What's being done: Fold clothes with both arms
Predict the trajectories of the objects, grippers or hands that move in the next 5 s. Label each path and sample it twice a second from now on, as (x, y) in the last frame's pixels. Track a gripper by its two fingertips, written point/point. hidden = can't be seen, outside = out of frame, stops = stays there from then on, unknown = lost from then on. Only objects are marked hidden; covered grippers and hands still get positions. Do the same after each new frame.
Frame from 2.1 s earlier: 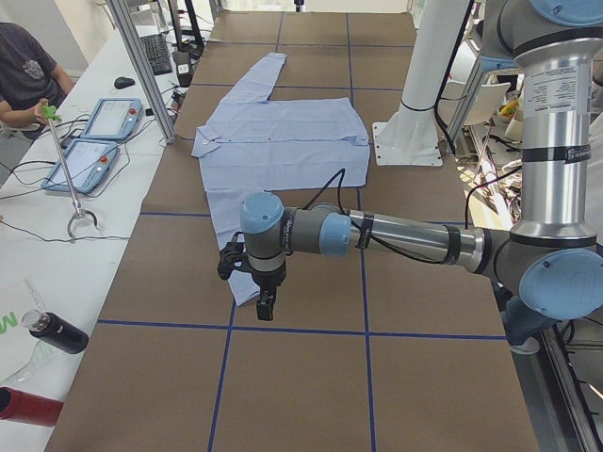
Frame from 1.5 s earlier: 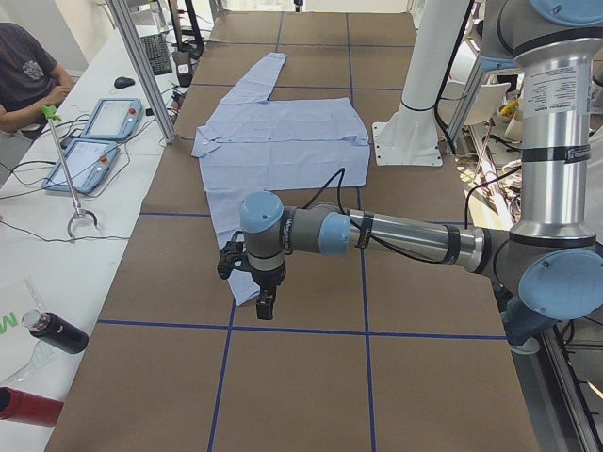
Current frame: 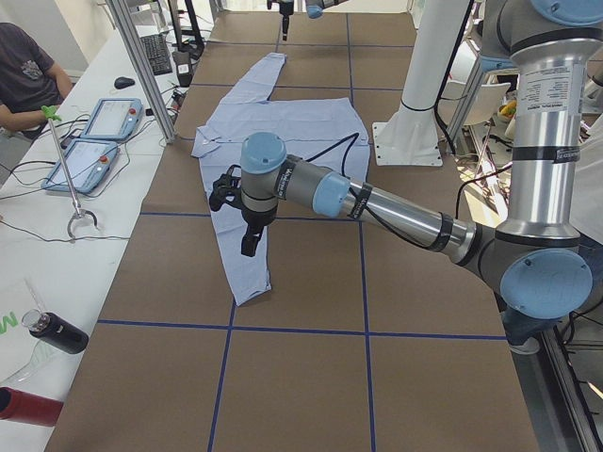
robot's right gripper: (286, 41)/(287, 35) (283, 52)/(284, 46) (283, 56)/(284, 51) stops

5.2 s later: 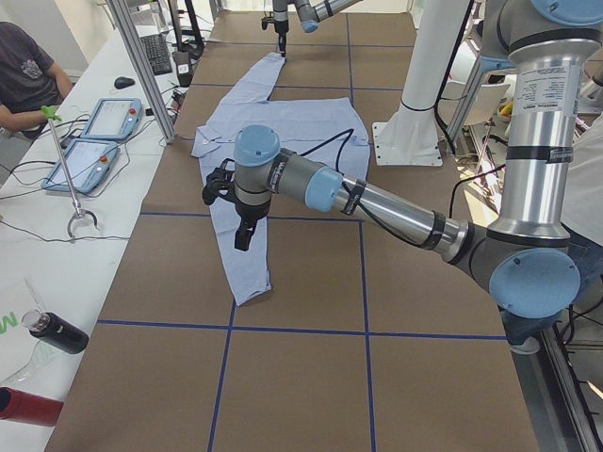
robot's right gripper: (285, 58)/(285, 55) (285, 58)/(285, 56) (283, 56)/(283, 56) (276, 42)/(276, 42) (272, 54)/(272, 54) (262, 79)/(262, 79) (251, 97)/(251, 97) (252, 113)/(252, 113) (255, 132)/(254, 132) (257, 138)/(257, 138) (262, 146)/(257, 140)

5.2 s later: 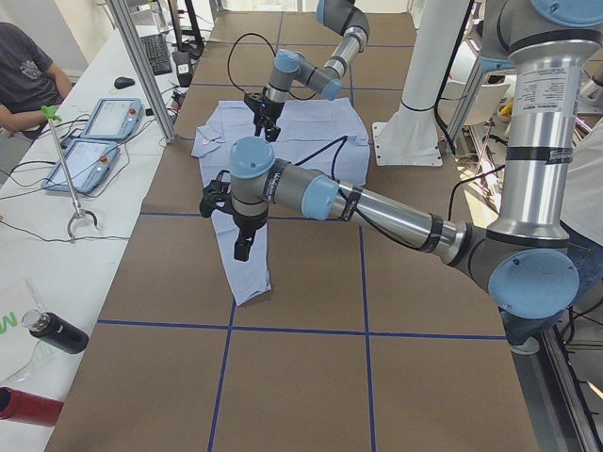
light blue long-sleeved shirt: (270, 164) (270, 164) (270, 164) (270, 164) (270, 164) (270, 164) (270, 164) (270, 163) (272, 161) (275, 155) (278, 150)
robot's left gripper: (244, 257)/(255, 228) (240, 262)/(247, 233) (238, 290)/(240, 260) (250, 301)/(249, 274) (254, 300)/(253, 279) (256, 299)/(255, 282) (256, 297)/(255, 285) (256, 292)/(255, 287) (256, 266)/(256, 266) (235, 195)/(235, 194) (234, 131)/(234, 131)
robot's right gripper: (265, 148)/(256, 138) (265, 135)/(256, 123) (268, 95)/(263, 84) (272, 70)/(269, 59) (273, 68)/(270, 57) (273, 69)/(270, 58) (273, 69)/(271, 58) (273, 69)/(271, 59) (275, 69)/(272, 58) (282, 57)/(280, 47) (285, 42)/(283, 33)

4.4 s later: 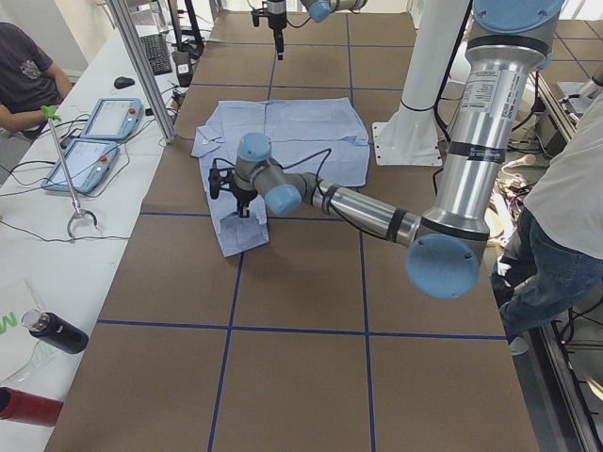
light blue long-sleeved shirt: (274, 156) (277, 151) (280, 146) stops
robot's left gripper: (241, 216)/(241, 216) (231, 144)/(231, 144) (244, 100)/(244, 100) (255, 83)/(255, 83) (263, 93)/(262, 93) (278, 103)/(278, 103) (291, 102)/(288, 96) (294, 111)/(288, 92) (296, 124)/(292, 104) (301, 137)/(298, 116) (301, 137)/(298, 117)
robot's right gripper: (281, 61)/(279, 51) (285, 45)/(283, 35) (286, 38)/(285, 28) (287, 35)/(286, 26) (286, 34)/(285, 25) (286, 34)/(285, 25) (286, 34)/(284, 25) (287, 36)/(286, 27) (298, 56)/(299, 49) (323, 81)/(323, 73) (341, 96)/(341, 87)

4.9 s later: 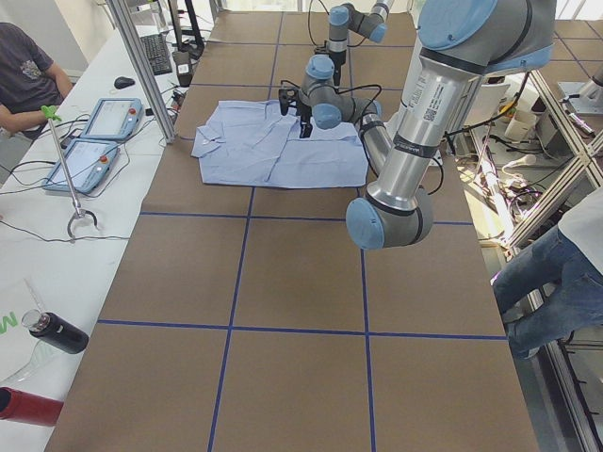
robot's left gripper: (301, 137)/(298, 117) (301, 137)/(298, 116) (301, 137)/(298, 117) (301, 137)/(298, 117) (301, 137)/(298, 117) (302, 138)/(298, 118) (302, 138)/(298, 118) (308, 152)/(304, 133) (346, 175)/(339, 157) (360, 184)/(353, 168) (361, 187)/(354, 173)
robot's right gripper: (339, 95)/(339, 86) (344, 102)/(344, 92) (346, 102)/(346, 96) (347, 101)/(347, 98) (347, 101)/(347, 98) (347, 102)/(347, 98) (347, 100)/(347, 100) (349, 98)/(349, 98) (347, 95)/(347, 95) (345, 93)/(345, 93) (343, 92)/(343, 91)

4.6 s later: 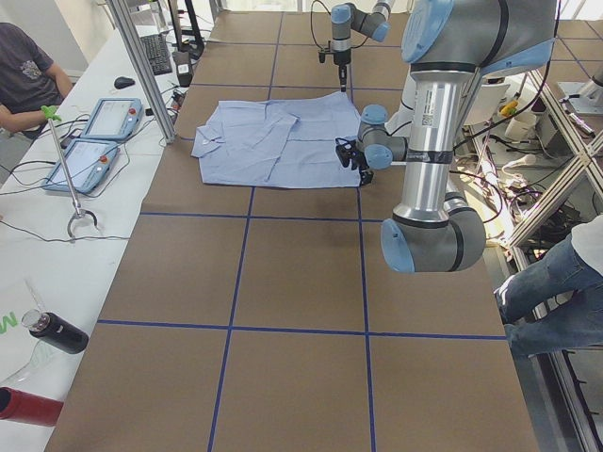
robot's left gripper: (361, 185)/(354, 170) (361, 187)/(354, 174) (360, 190)/(354, 179) (360, 189)/(355, 180) (359, 187)/(356, 181) (359, 183)/(358, 181) (359, 179)/(359, 179) (367, 172)/(367, 172) (375, 168)/(375, 168) (361, 161)/(361, 161) (339, 166)/(339, 166)
robot's right gripper: (344, 92)/(344, 92) (343, 91)/(343, 91) (343, 91)/(343, 91) (342, 91)/(342, 91) (342, 91)/(342, 91) (342, 91)/(342, 91) (343, 89)/(343, 88) (354, 80)/(354, 80) (360, 76)/(360, 76) (350, 78)/(350, 78) (340, 81)/(340, 81)

